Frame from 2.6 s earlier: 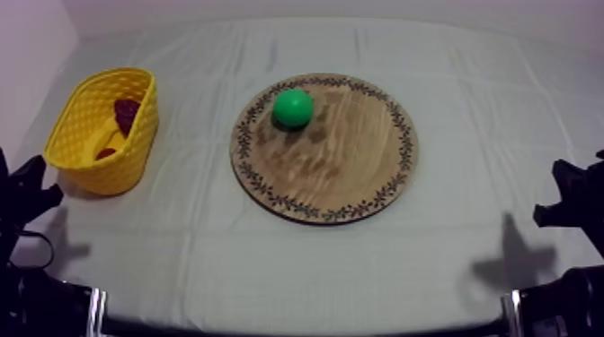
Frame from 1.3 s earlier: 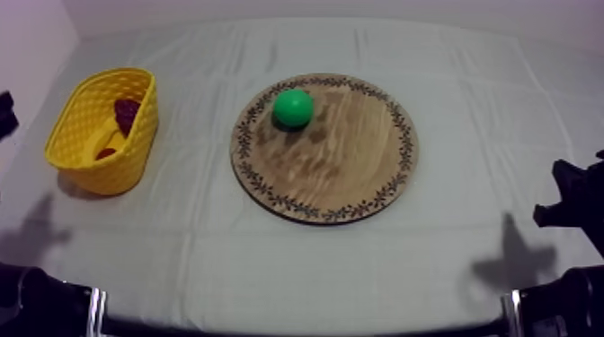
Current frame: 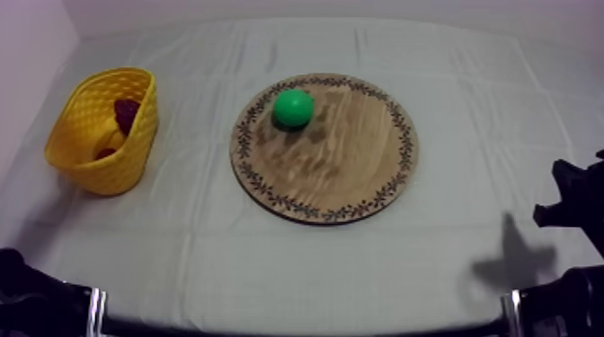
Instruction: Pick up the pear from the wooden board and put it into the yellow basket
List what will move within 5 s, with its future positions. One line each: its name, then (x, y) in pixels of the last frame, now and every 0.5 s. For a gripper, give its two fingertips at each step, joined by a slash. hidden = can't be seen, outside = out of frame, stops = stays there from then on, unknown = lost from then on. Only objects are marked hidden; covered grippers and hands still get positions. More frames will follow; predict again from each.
green pear: (293, 108) (293, 108) (293, 108) (293, 108) (293, 108) (293, 108) (293, 108) (293, 108) (294, 109) (295, 109) (255, 76)
robot's left gripper: outside outside (263, 25)/(263, 25) (269, 50)/(269, 50) (256, 51)/(275, 55) (234, 56)/(296, 65) (249, 87)/(308, 98) (264, 98)/(318, 110) (274, 107)/(319, 119) (276, 111)/(314, 121) (250, 72)/(290, 78)

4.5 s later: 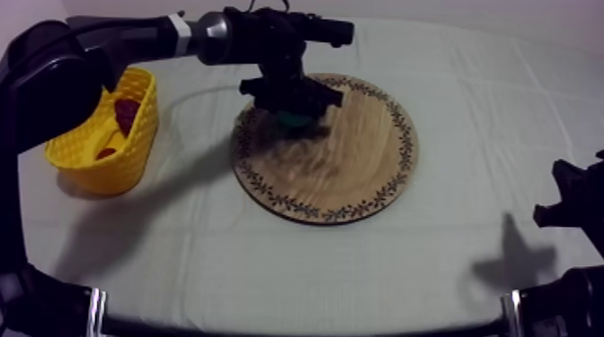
green pear: (295, 109) (255, 76) (164, 64) (103, 92) (105, 112) (106, 132) (109, 144) stops
robot's left gripper: (276, 111)/(314, 121) (250, 72)/(290, 78) (141, 70)/(181, 76) (85, 102)/(124, 103) (87, 112)/(125, 111) (81, 109)/(129, 105) (78, 87)/(114, 80) (45, 58)/(49, 56) (34, 121)/(34, 121) (50, 158)/(50, 158) (53, 160)/(53, 160)

